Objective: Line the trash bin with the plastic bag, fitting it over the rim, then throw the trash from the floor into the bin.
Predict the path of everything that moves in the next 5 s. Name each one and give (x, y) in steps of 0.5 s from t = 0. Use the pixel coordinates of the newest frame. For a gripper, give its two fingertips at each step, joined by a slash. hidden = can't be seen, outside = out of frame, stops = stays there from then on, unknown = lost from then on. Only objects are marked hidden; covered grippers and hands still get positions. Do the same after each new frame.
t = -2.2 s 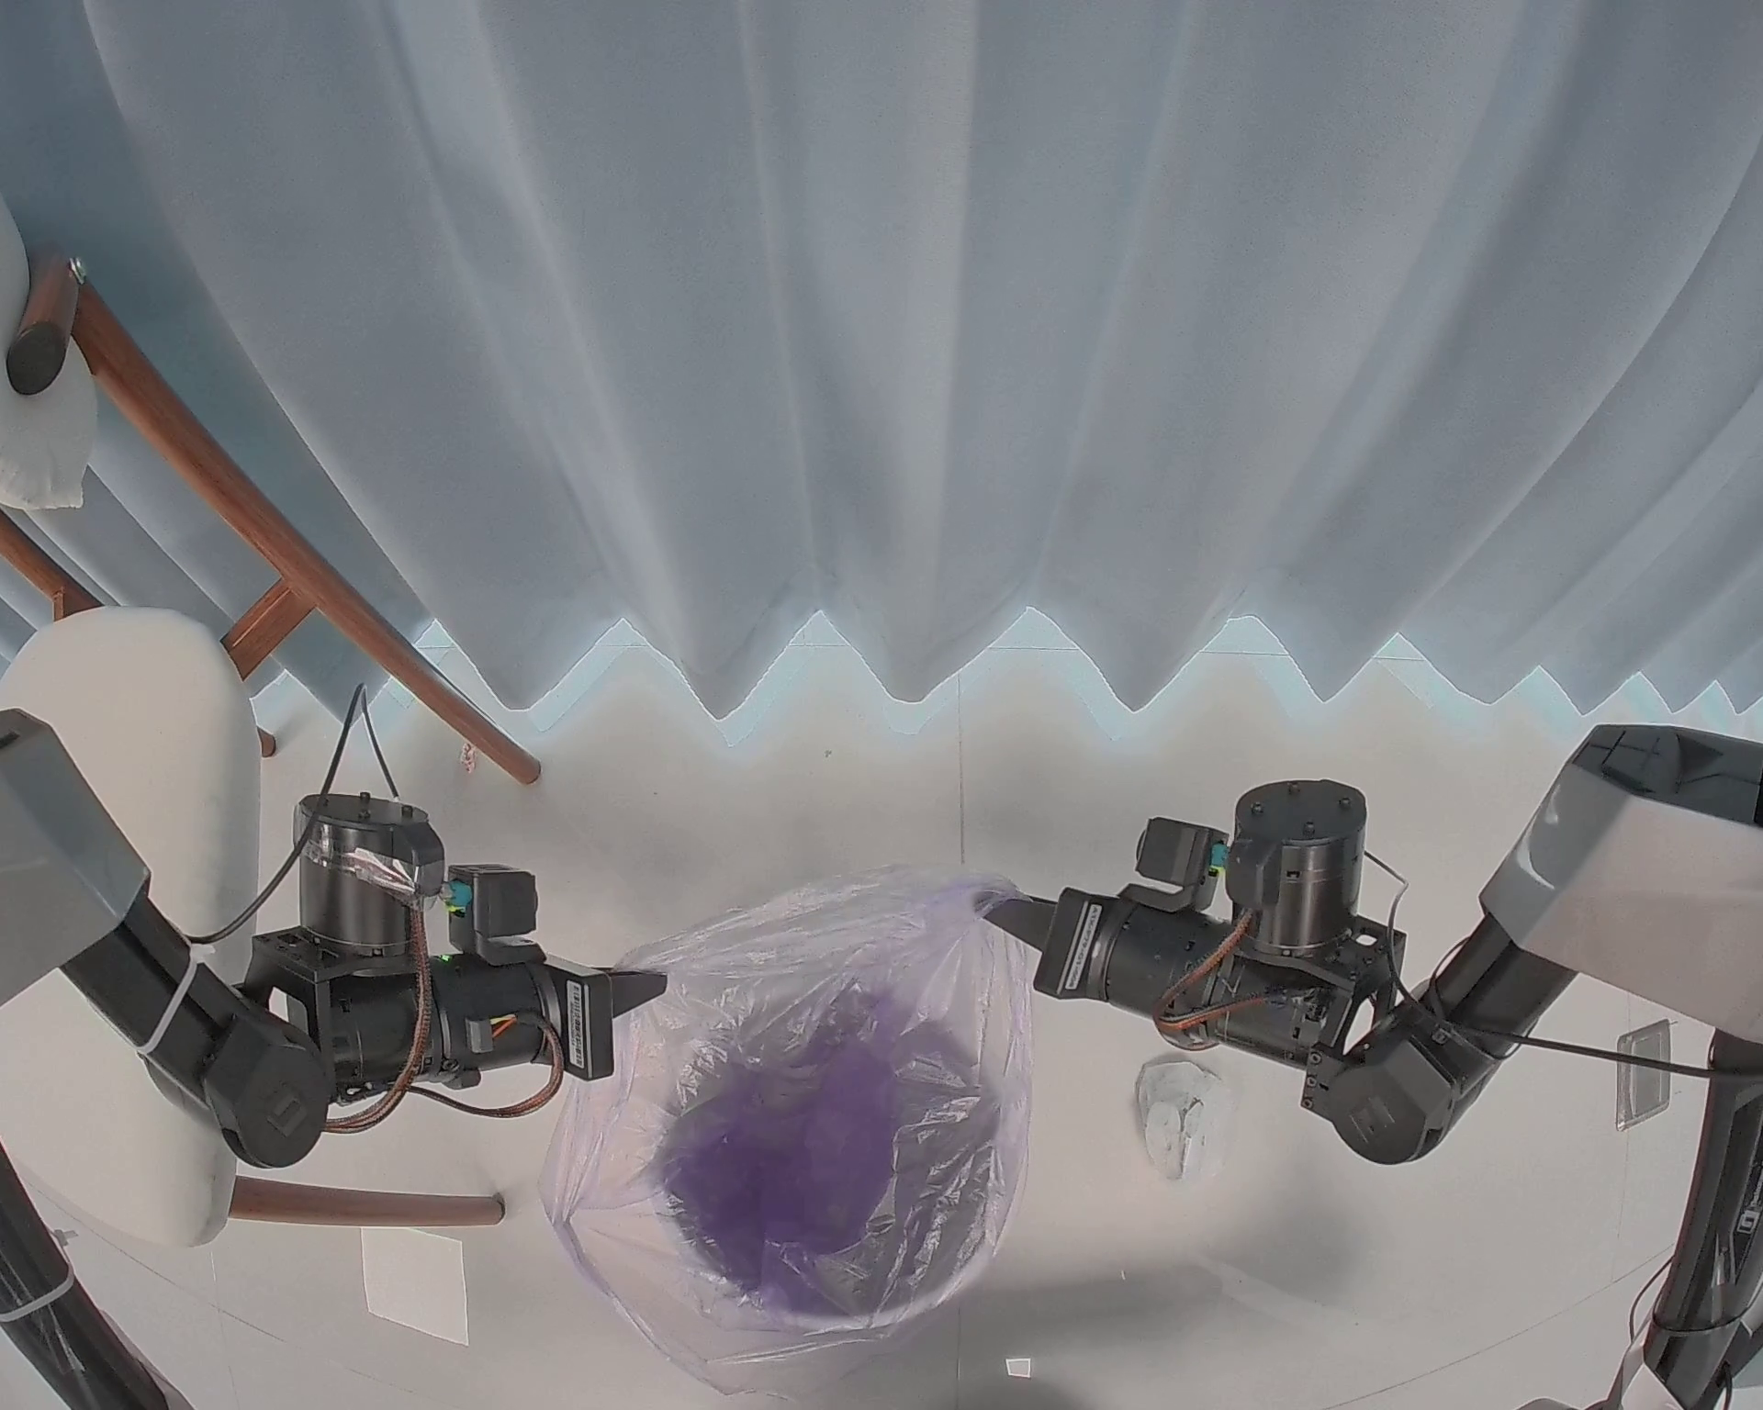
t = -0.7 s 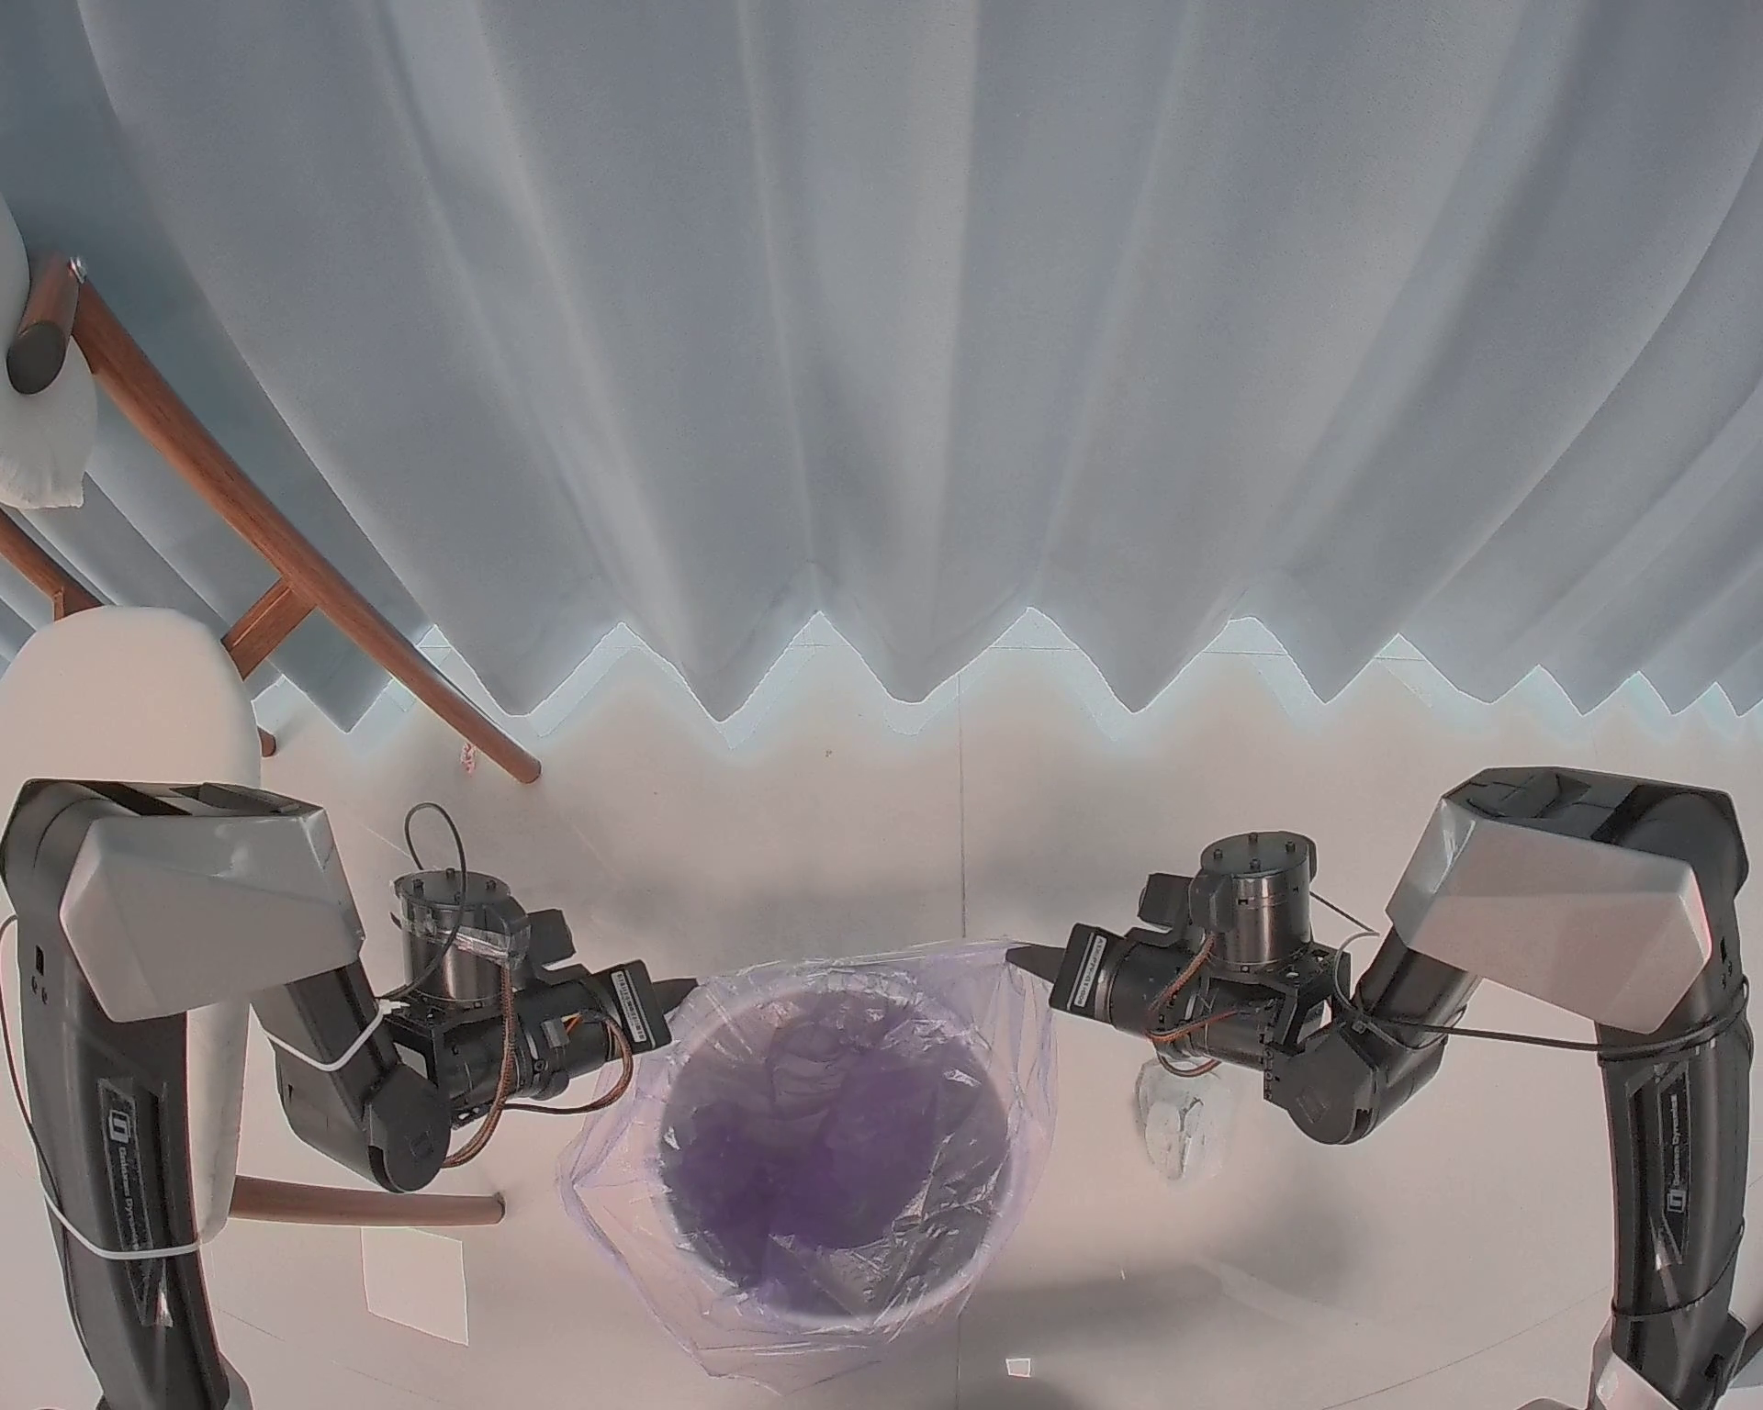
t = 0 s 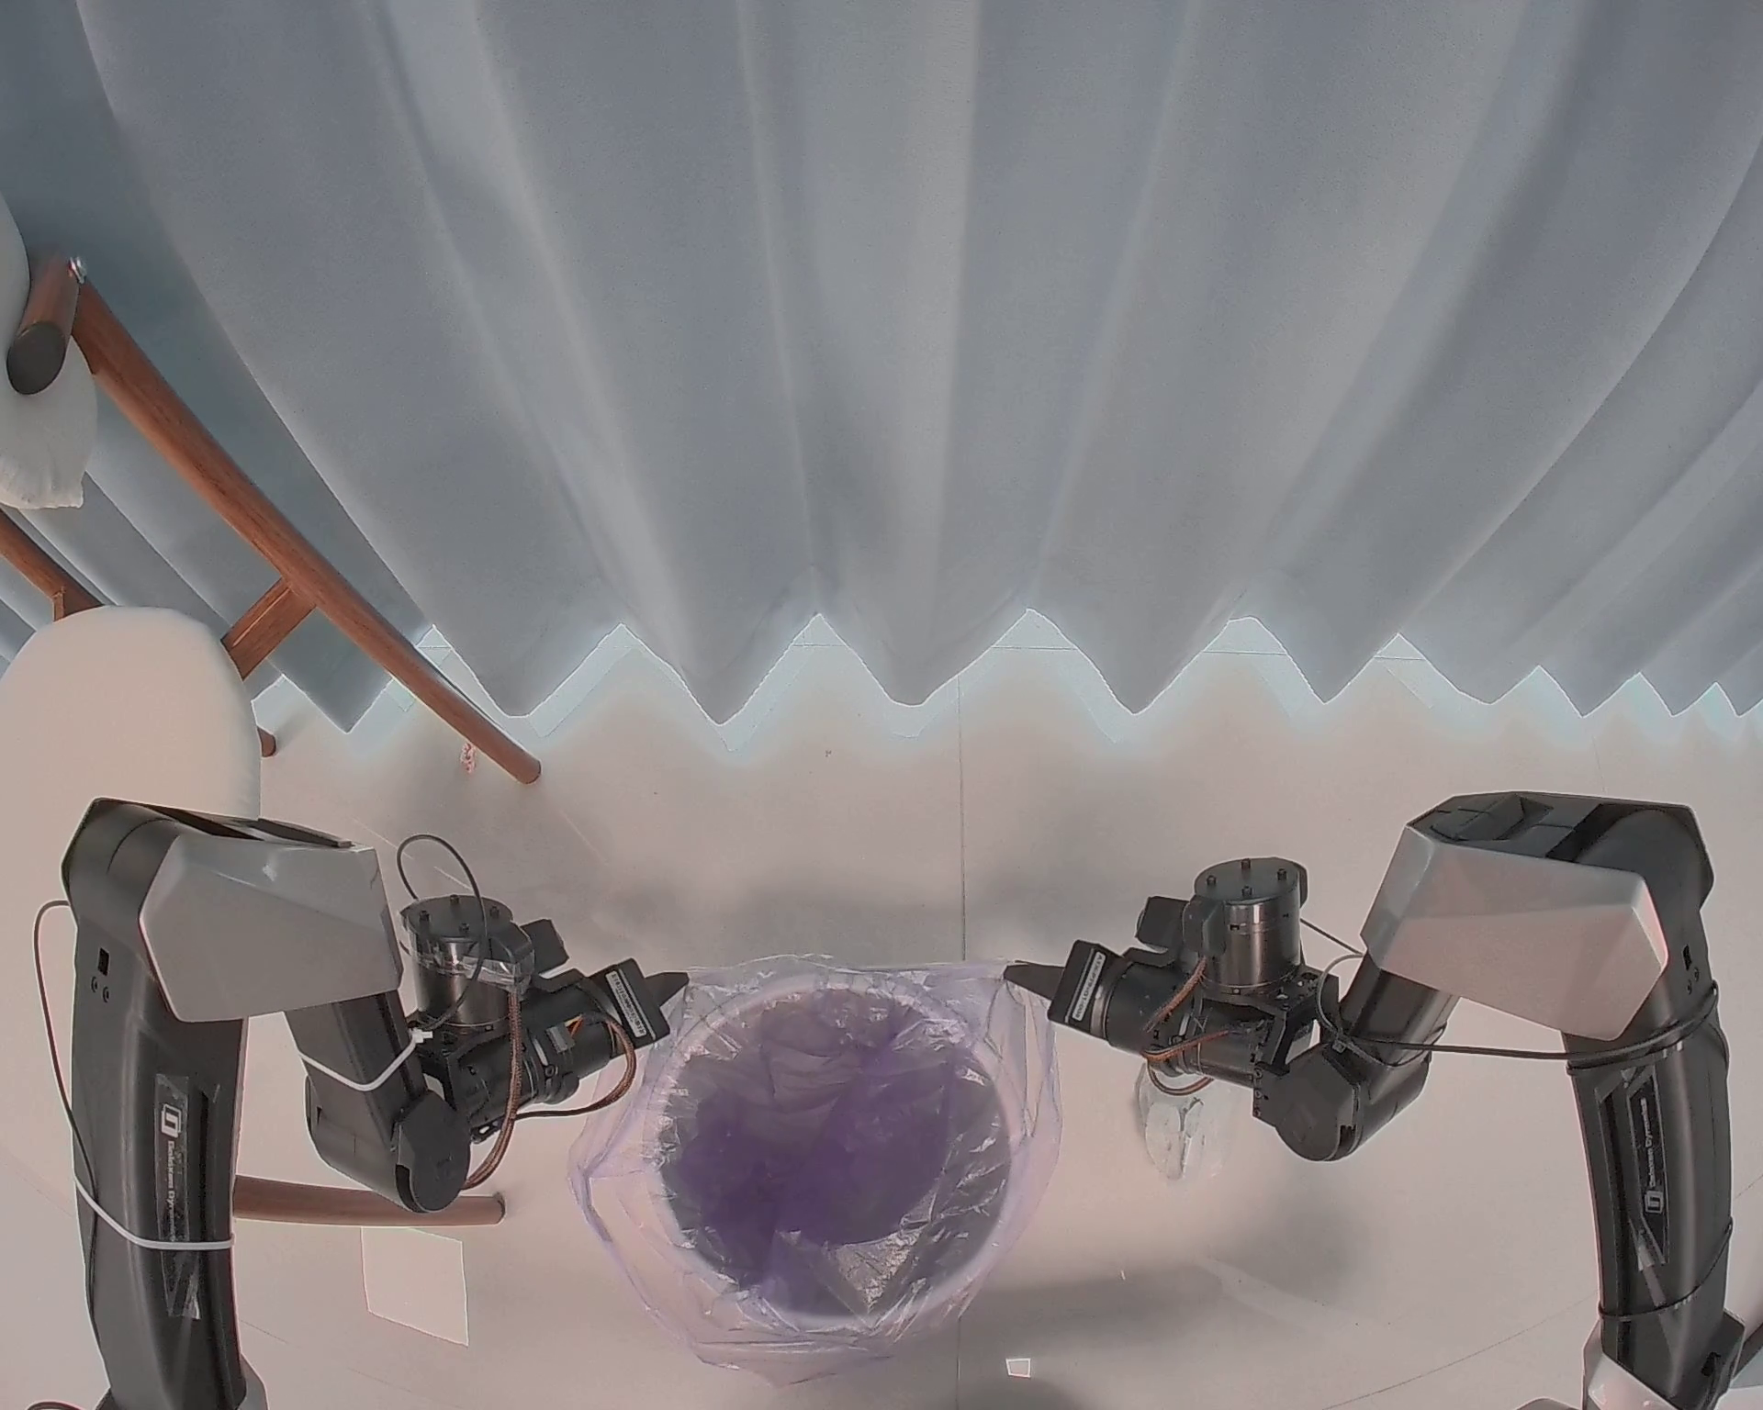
purple plastic bag: (821, 1154) (832, 1140) (832, 1110) (832, 1071) (832, 998) (832, 963) stops
round white trash bin: (835, 1137) (835, 1137) (835, 1111) (835, 1076) (835, 1002) (835, 964) stops
robot's left gripper: (663, 978)/(668, 976) (615, 983)/(700, 946) (560, 1014)/(647, 970) (562, 1050)/(646, 1000) (582, 1077)/(669, 1031) (629, 1099)/(723, 1060) (653, 1081)/(747, 1041) (680, 1110)/(723, 1094) (705, 1182)/(710, 1181) (683, 1179)/(689, 1178) (677, 1164)/(701, 1161)
robot's right gripper: (1031, 971)/(1035, 973) (1015, 942)/(1087, 998) (1072, 962)/(1140, 1023) (1100, 949)/(1163, 1020) (1055, 947)/(1125, 1009) (1025, 947)/(1070, 984) (1059, 986)/(1063, 989) (1074, 1012)/(1078, 1015) (1080, 1028)/(1085, 1029) (1070, 1015)/(1074, 1017) (1060, 968)/(1072, 973)

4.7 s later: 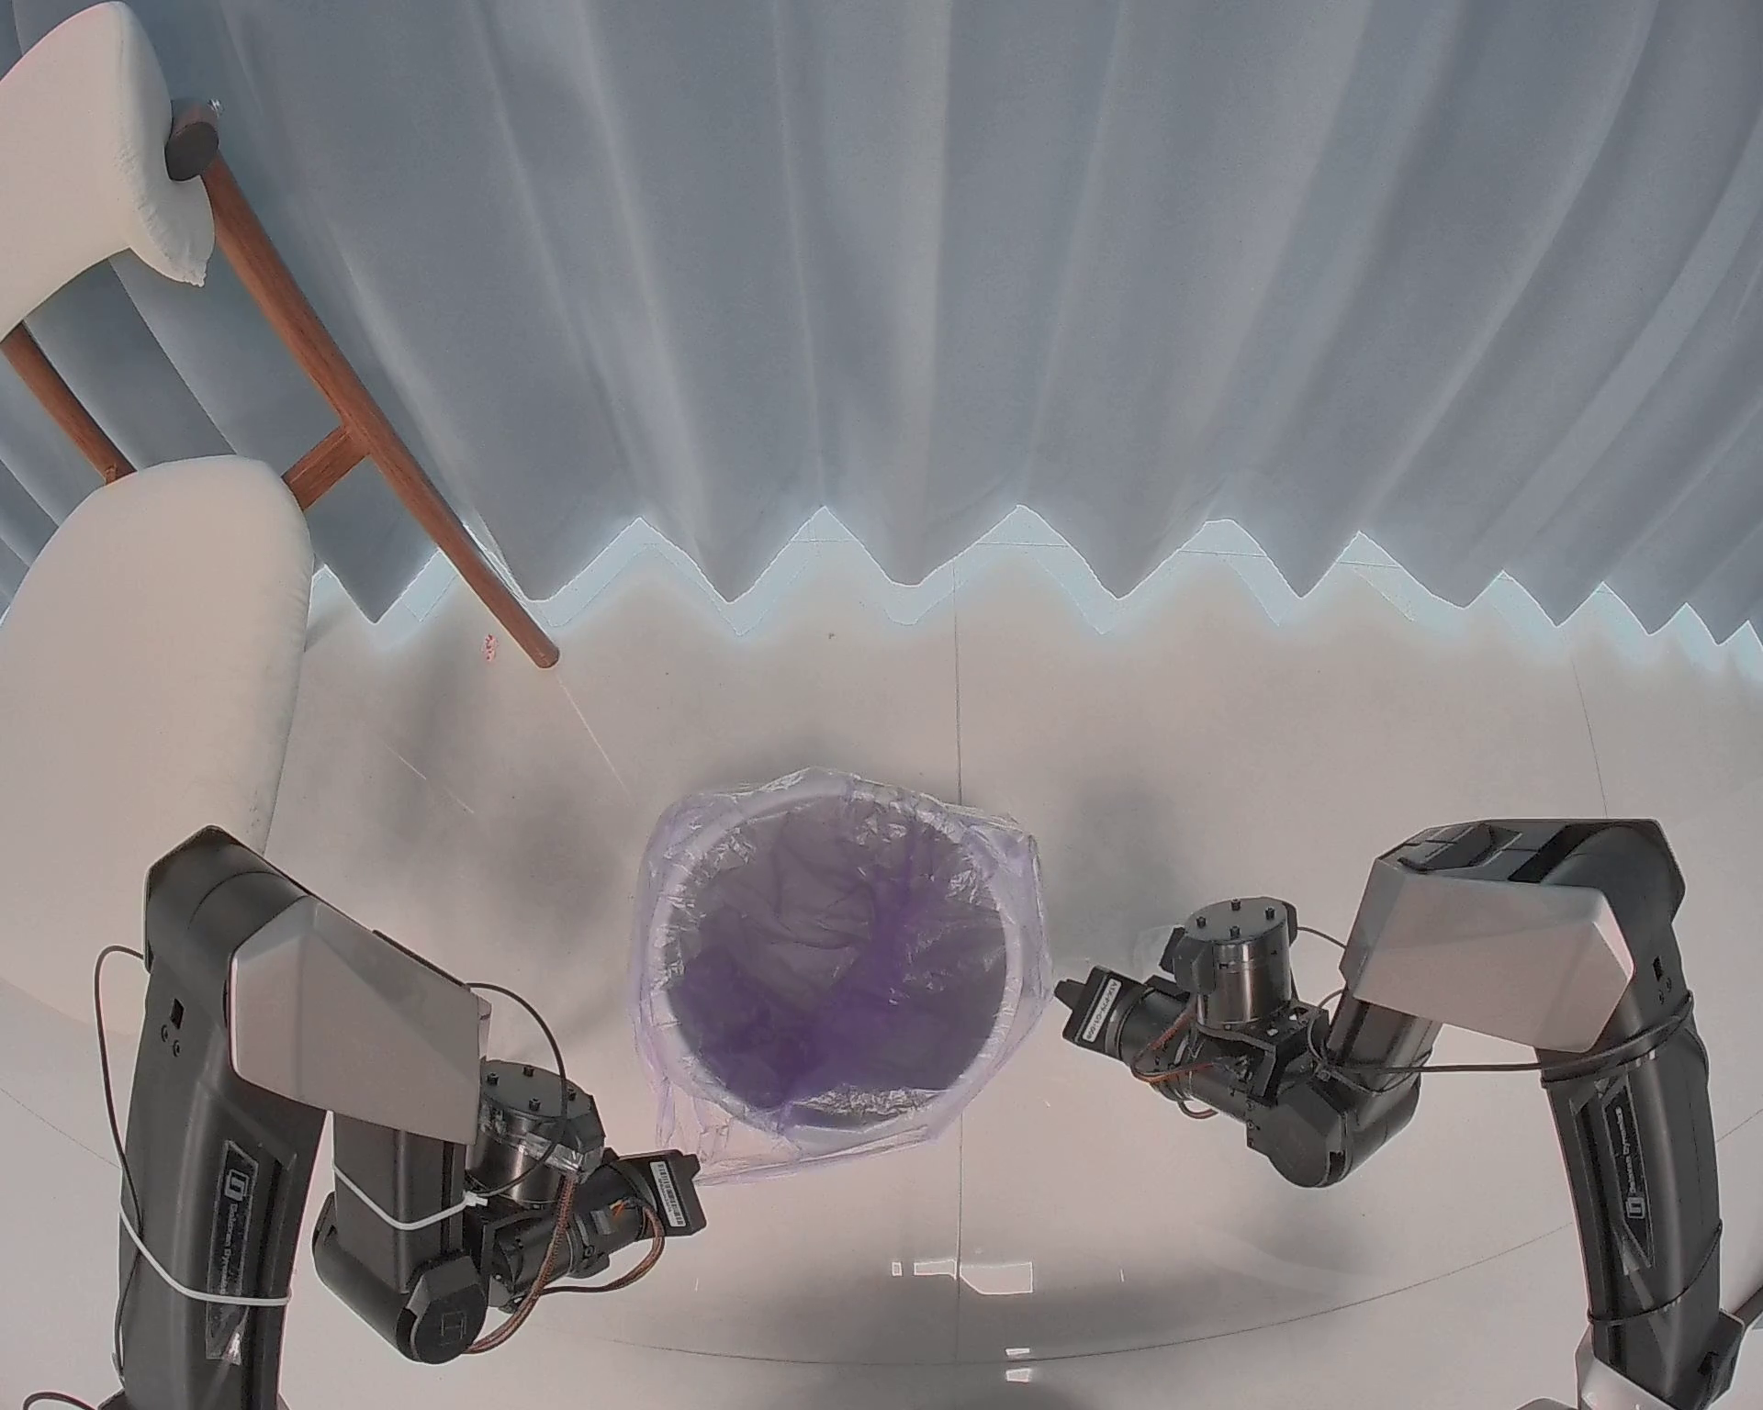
robot's left gripper: (687, 1167)/(693, 1166) (636, 1173)/(738, 1163) (558, 1159)/(672, 1140) (487, 1113)/(593, 1084) (525, 1071)/(625, 1042) (527, 1009)/(622, 975) (545, 1015)/(638, 984) (520, 1042)/(618, 1014) (536, 1024)/(634, 995) (536, 1027)/(632, 996) (533, 1055)/(632, 1030)
robot's right gripper: (1065, 992)/(1070, 994) (1042, 950)/(1114, 981) (1128, 925)/(1216, 973) (1185, 890)/(1267, 946) (1200, 872)/(1279, 930) (1204, 856)/(1281, 916) (1205, 856)/(1282, 915) (1205, 857)/(1282, 916) (1198, 863)/(1276, 921) (1213, 859)/(1292, 919) (1239, 881)/(1319, 942)

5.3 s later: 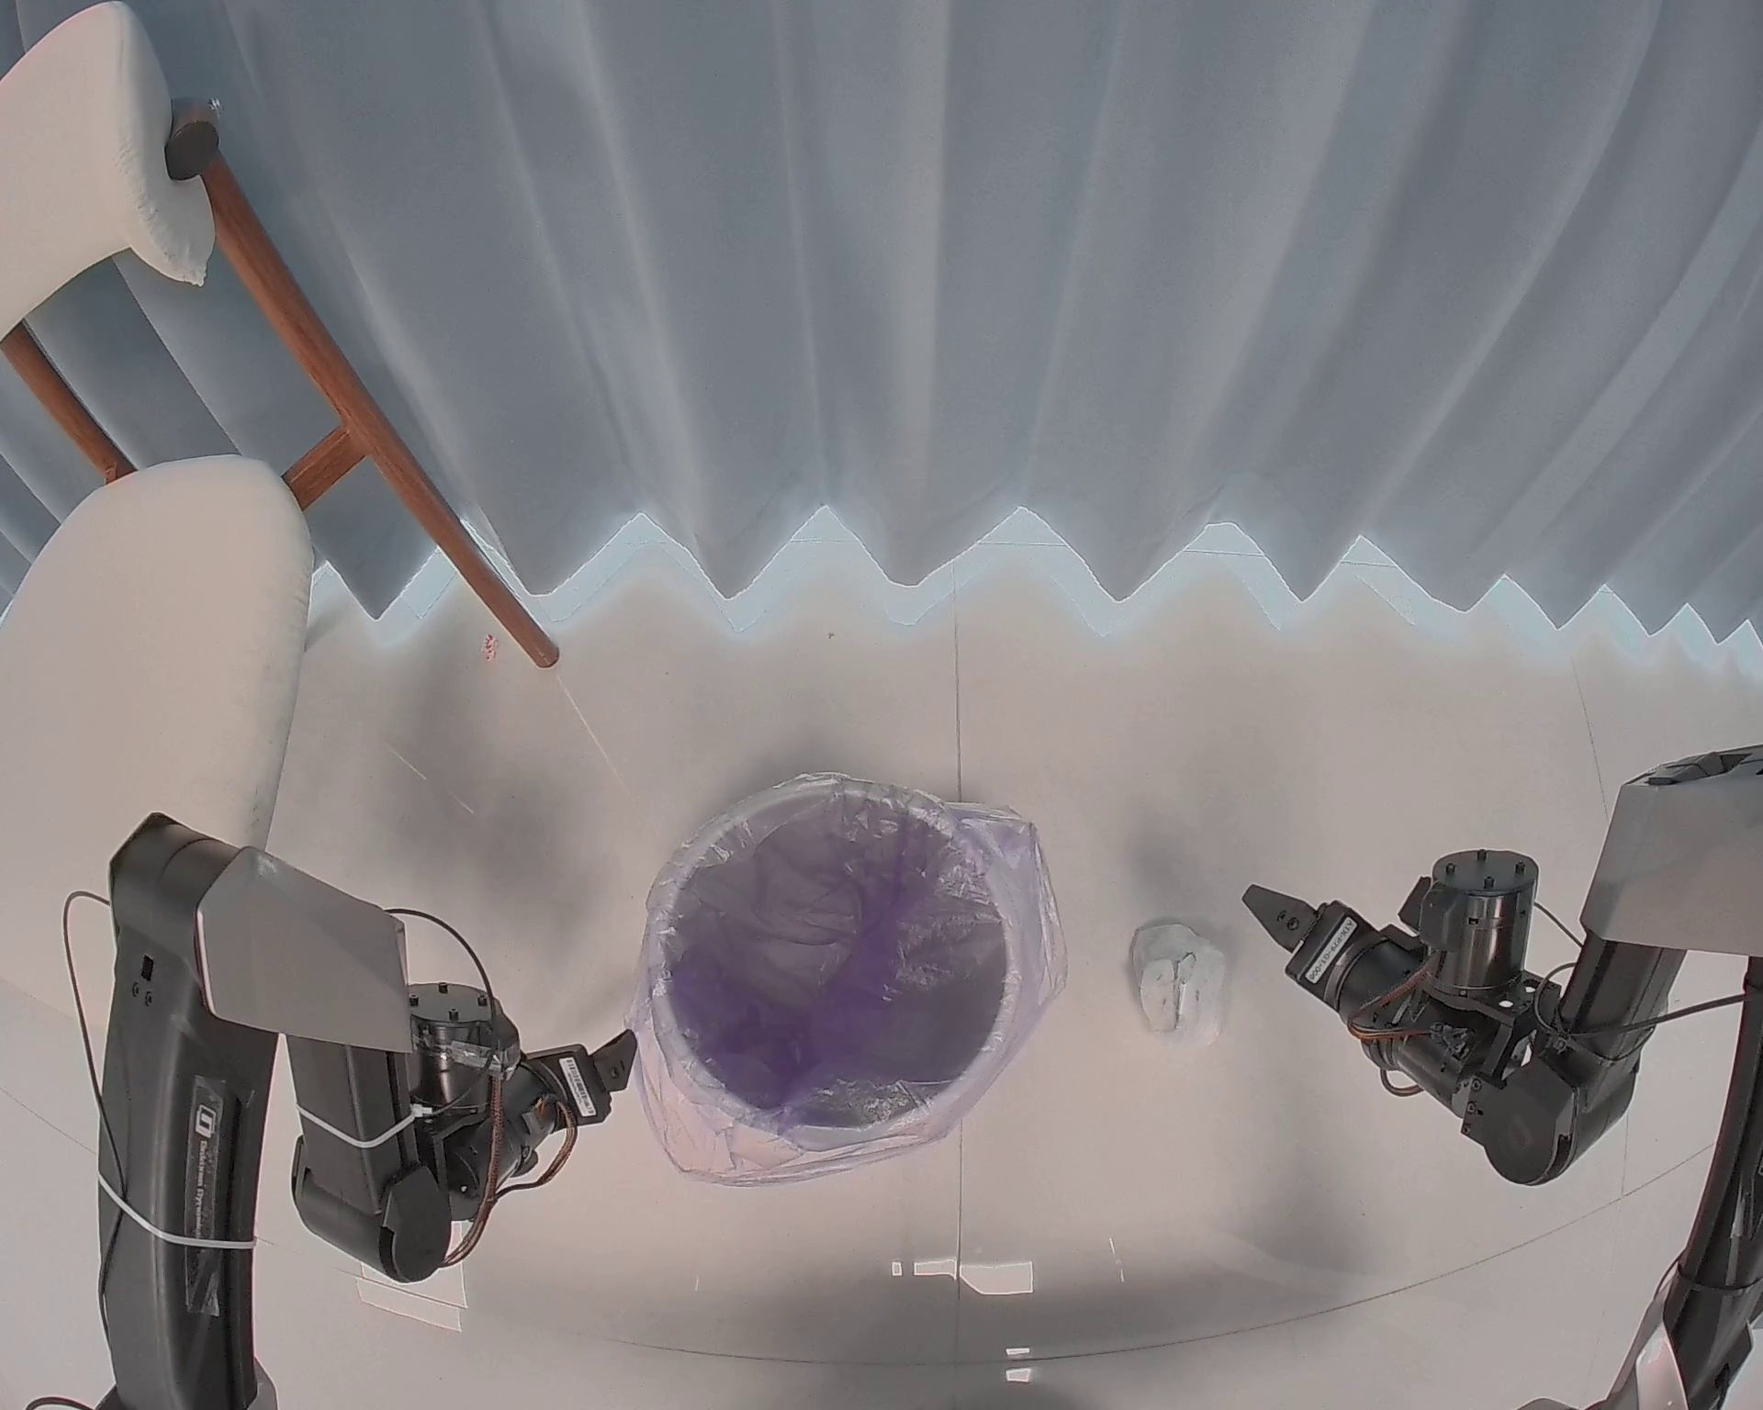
robot's left gripper: (522, 1063)/(628, 1043) (543, 1126)/(668, 1124) (648, 1180)/(784, 1206) (748, 1189)/(755, 1191) (740, 1164)/(746, 1165) (713, 1186)/(719, 1188) (715, 1200)/(721, 1202) (686, 1141)/(692, 1143) (497, 963)/(504, 963) (316, 849)/(322, 848) (291, 837)/(296, 836)
robot's right gripper: (1254, 903)/(1335, 962) (1269, 921)/(1348, 982) (1267, 923)/(1346, 982) (1256, 928)/(1336, 987) (1255, 921)/(1334, 981) (1257, 925)/(1336, 985) (1258, 929)/(1337, 989) (1245, 944)/(1327, 981) (1189, 1035)/(1194, 1032) (1060, 1048)/(1065, 1045) (1035, 1004)/(1040, 1001)

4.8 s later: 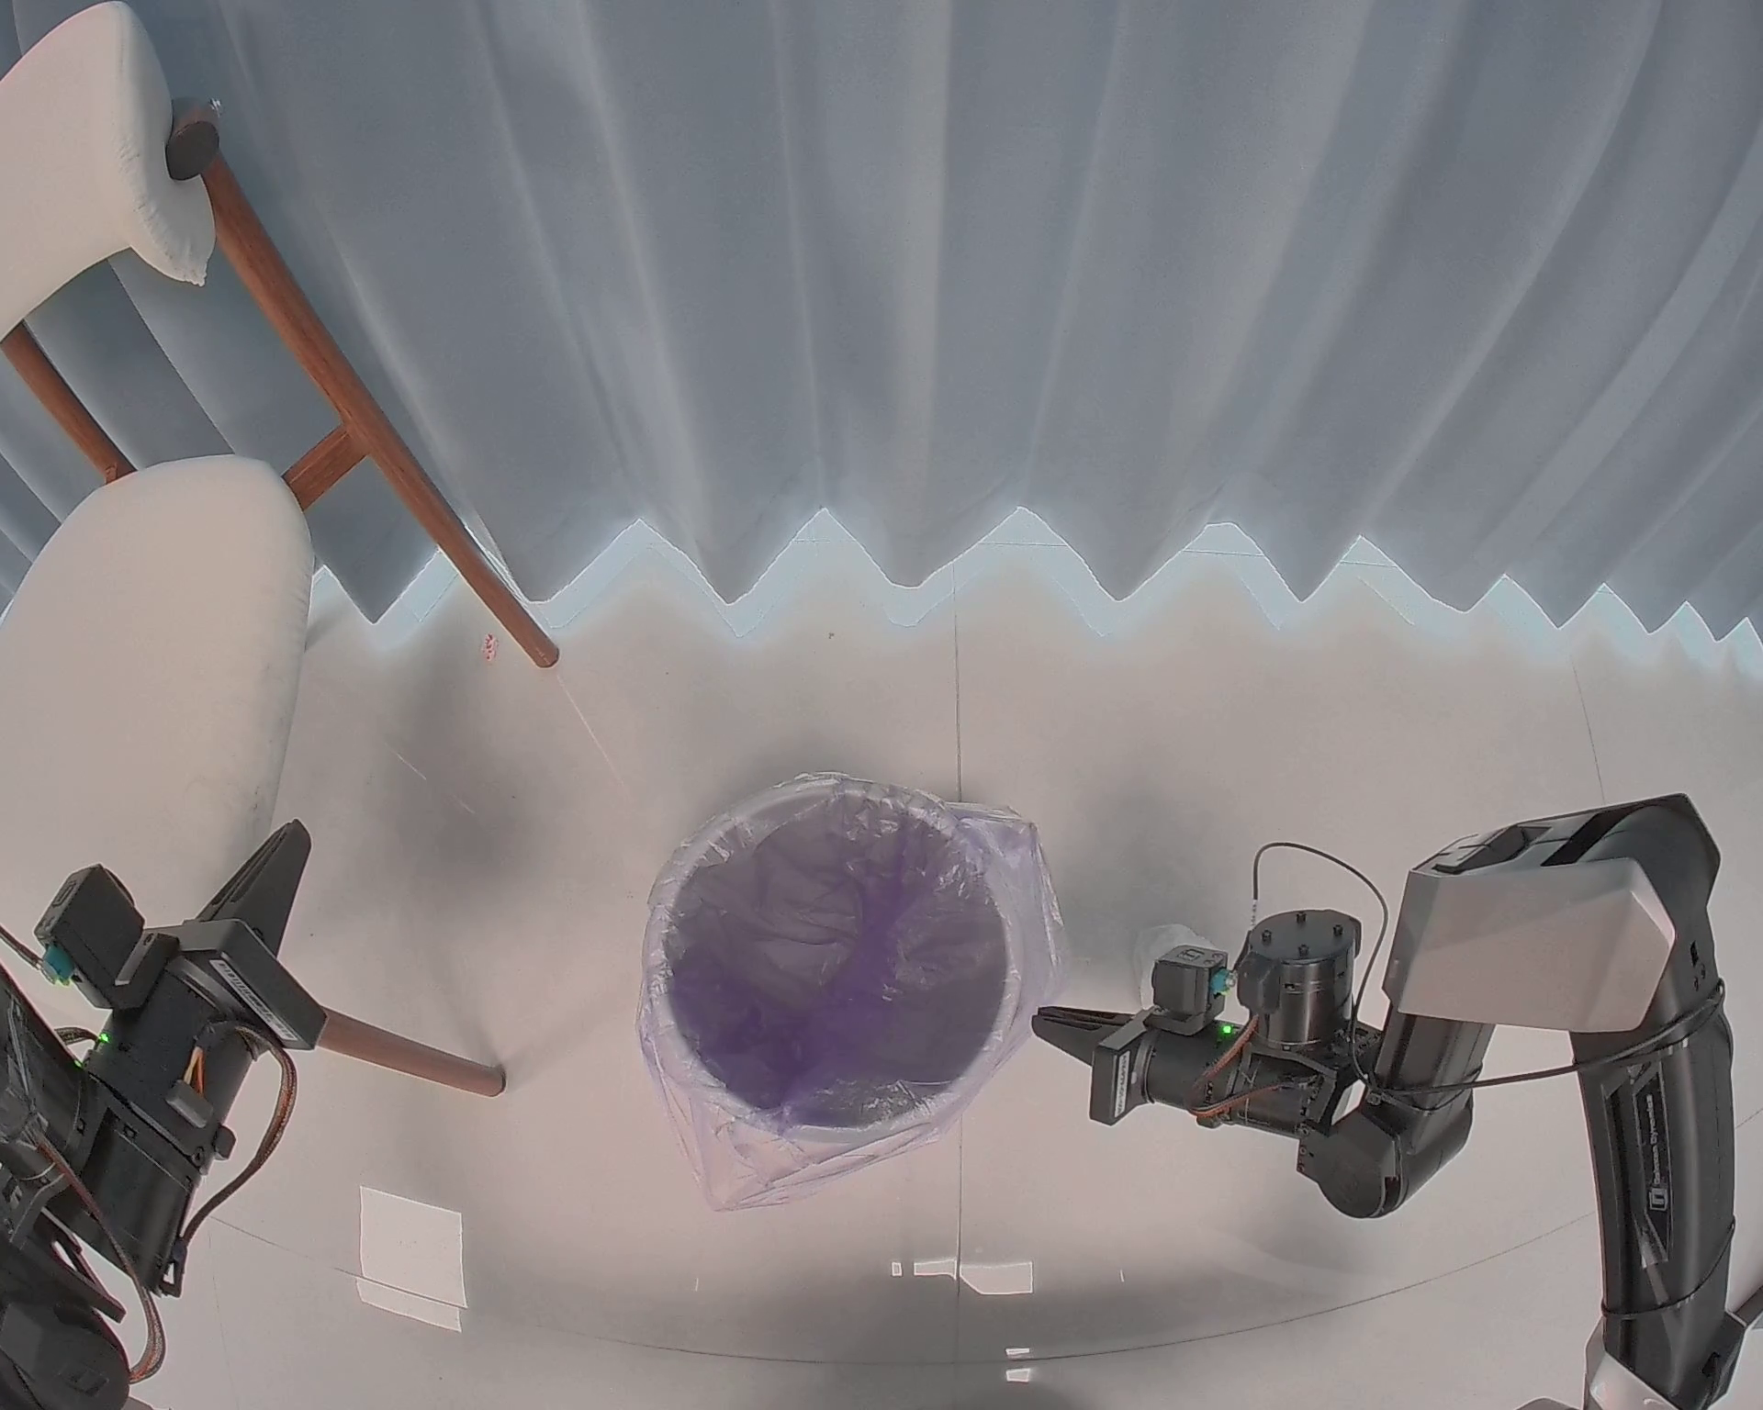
purple plastic bag: (840, 975) (838, 975) (837, 975) (837, 964) (836, 910) (835, 856) (835, 845) (837, 845) (837, 845) (833, 841) (825, 833)
round white trash bin: (835, 958) (835, 958) (835, 958) (835, 947) (835, 889) (835, 832) (834, 820) (832, 818) (832, 818) (828, 813) (820, 803)
robot's left gripper: (298, 840)/(303, 839) (282, 836)/(288, 835) (264, 836)/(270, 834) (246, 838)/(252, 836) (289, 890)/(294, 889) (307, 874)/(311, 871) stops
robot's right gripper: (1043, 1028)/(1048, 1025) (1037, 1000)/(1042, 998) (1047, 1014)/(1052, 1012) (1075, 1004)/(1081, 1003) (1015, 1031)/(1021, 1032) (923, 1028)/(1030, 1044) (914, 991)/(1018, 1010) (965, 968)/(994, 975) (991, 1002)/(1002, 1004) (947, 964)/(1047, 987) (956, 903)/(1046, 930)

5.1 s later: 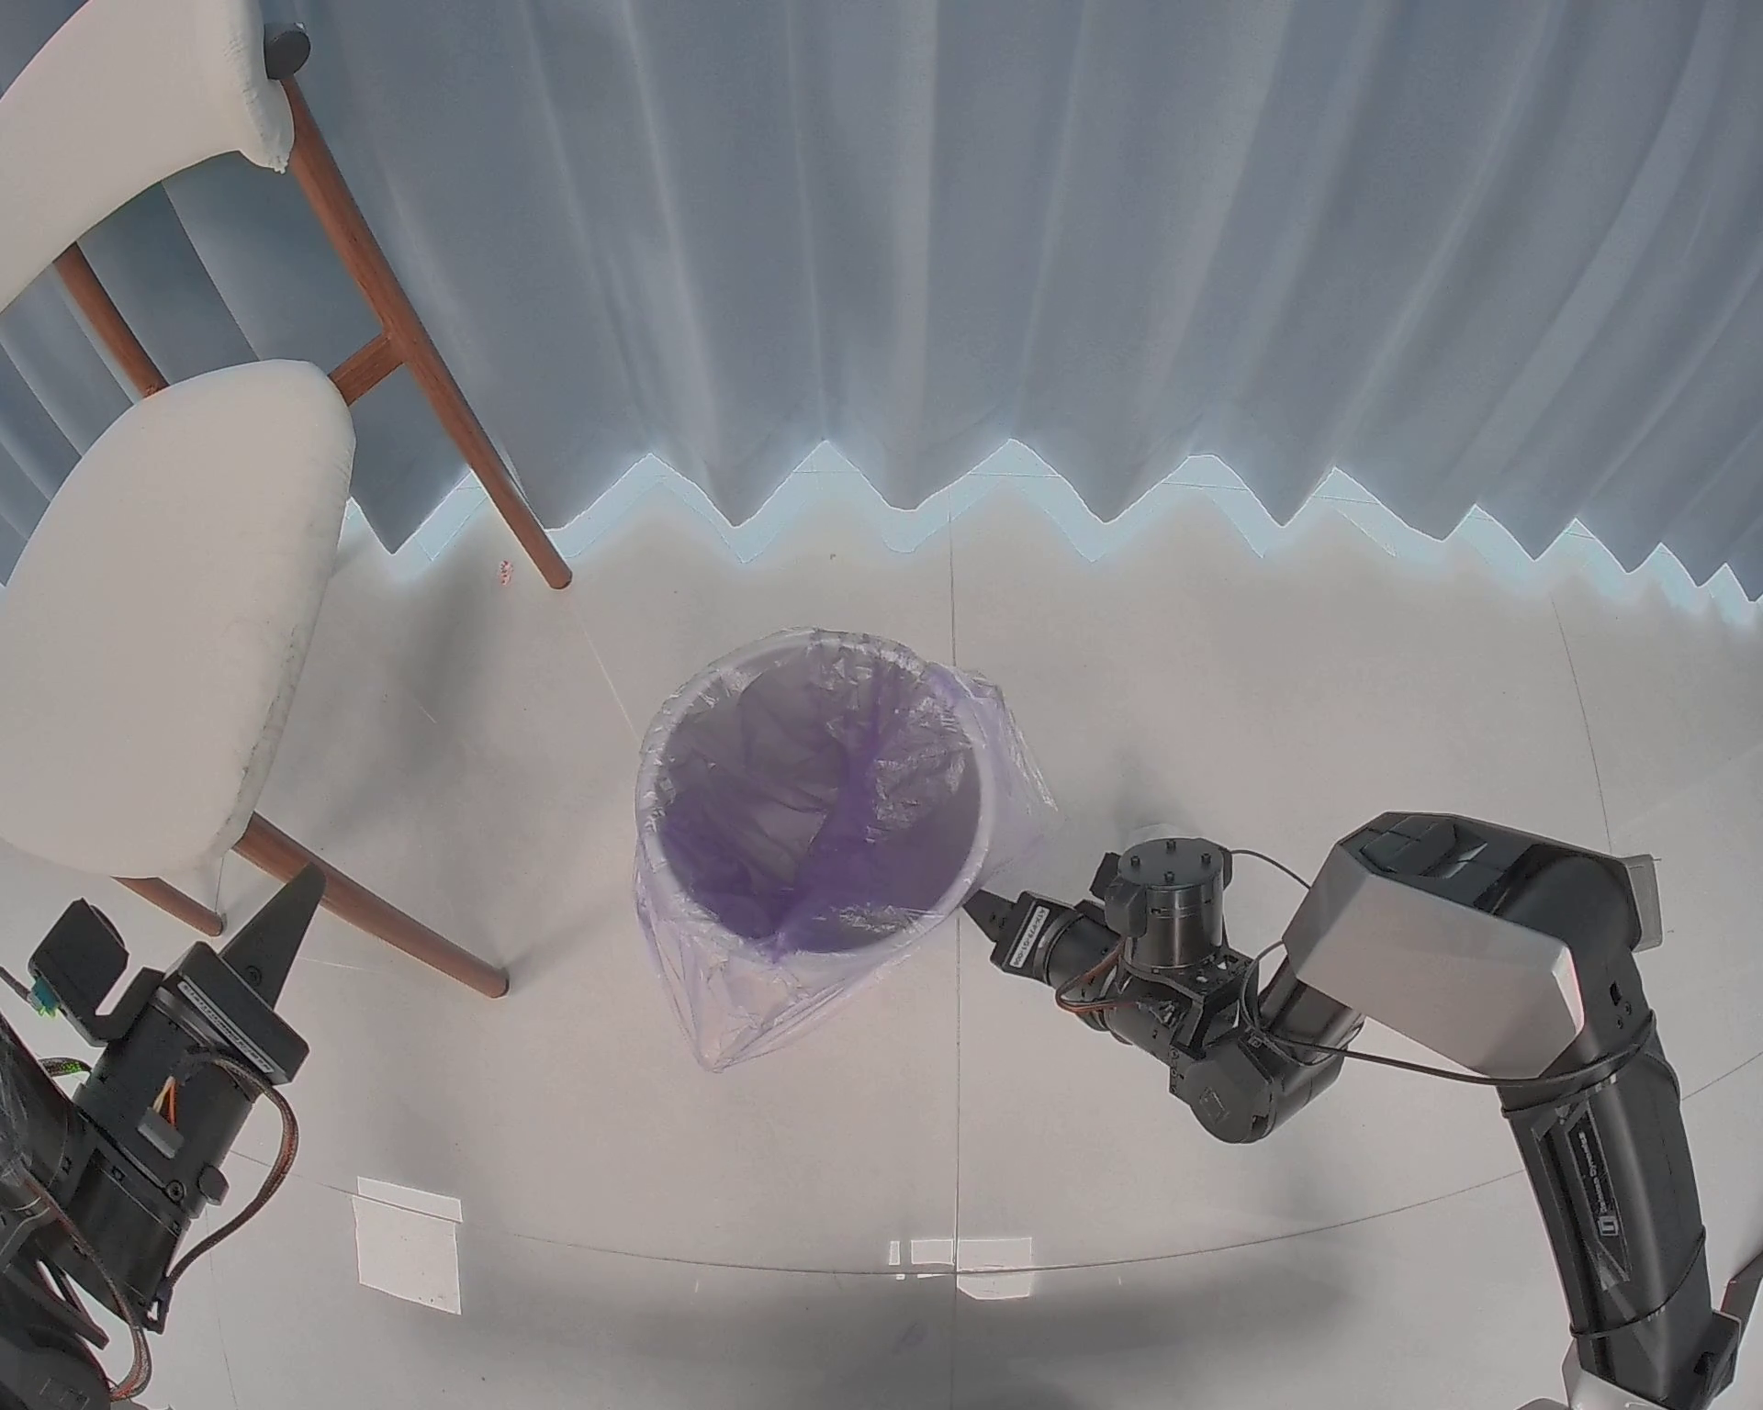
purple plastic bag: (824, 832) (827, 837) (831, 840) (832, 840) (832, 844) (861, 867) (896, 895) (904, 901) (904, 901) (908, 899) (901, 920)
round white trash bin: (818, 801) (820, 801) (821, 801) (821, 801) (821, 806) (849, 830) (885, 859) (892, 865) (892, 865) (899, 869) (898, 901)
robot's left gripper: (316, 883)/(320, 881) (317, 884)/(321, 882) (318, 885)/(322, 882) (326, 886)/(329, 883) (451, 980)/(455, 980) (465, 934)/(469, 934) (501, 1032)/(506, 1031) (708, 999)/(718, 993) (712, 1021)/(846, 960) (744, 1023)/(866, 963) (763, 965)/(779, 961)
robot's right gripper: (966, 894)/(1032, 914) (1017, 940)/(1023, 941) (1044, 1001)/(1049, 1002) (1019, 976)/(1109, 999) (1174, 962)/(1254, 1008) (1256, 940)/(1326, 991) (1266, 934)/(1335, 986) (1269, 927)/(1336, 979) (1254, 980)/(1322, 1021) stops

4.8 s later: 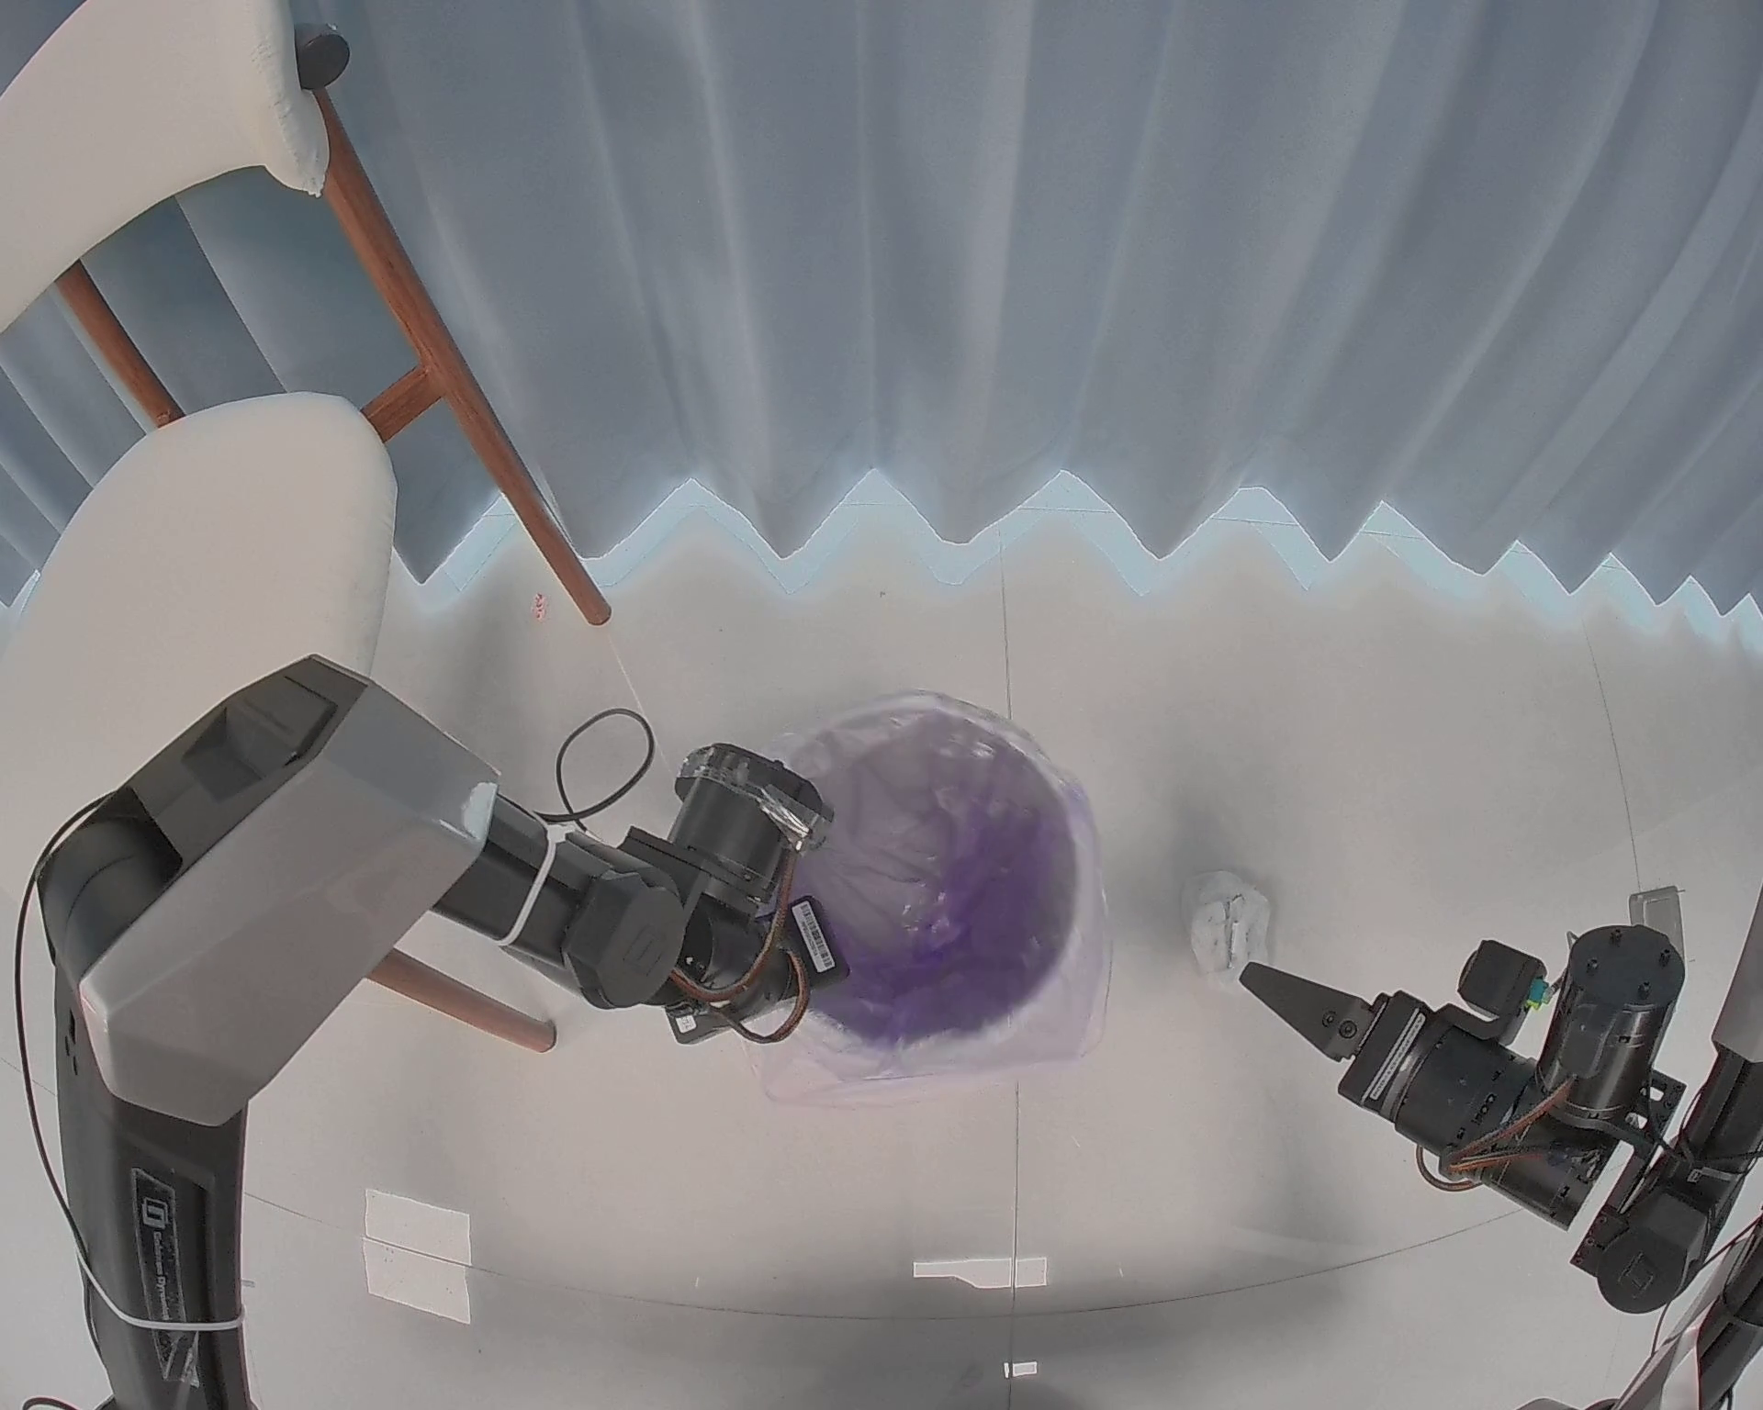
purple plastic bag: (915, 898) (881, 953) (833, 962) (782, 937) (698, 920) (671, 907) (686, 895) (702, 884) stops
round white trash bin: (909, 876) (881, 939) (836, 951) (780, 929) (682, 908) (650, 893) (667, 880) (685, 867) stops
robot's left gripper: (786, 991)/(803, 984) (718, 911)/(734, 914) (704, 864)/(718, 873) (659, 820)/(769, 887) (583, 816)/(709, 875) (492, 819)/(630, 875) (419, 822)/(558, 863) (271, 855)/(391, 881) (166, 830)/(273, 827) (143, 816)/(247, 805) (139, 825)/(242, 813)
robot's right gripper: (1254, 984)/(1325, 1025) (1258, 988)/(1328, 1030) (1257, 994)/(1328, 1035) (1251, 1004)/(1324, 1045) (1262, 964)/(1330, 1015) (1260, 975)/(1329, 1022) (1203, 1023)/(1285, 1051) (1017, 957)/(1106, 974) (924, 913)/(1014, 933) (898, 885)/(988, 907) (917, 895)/(944, 901)

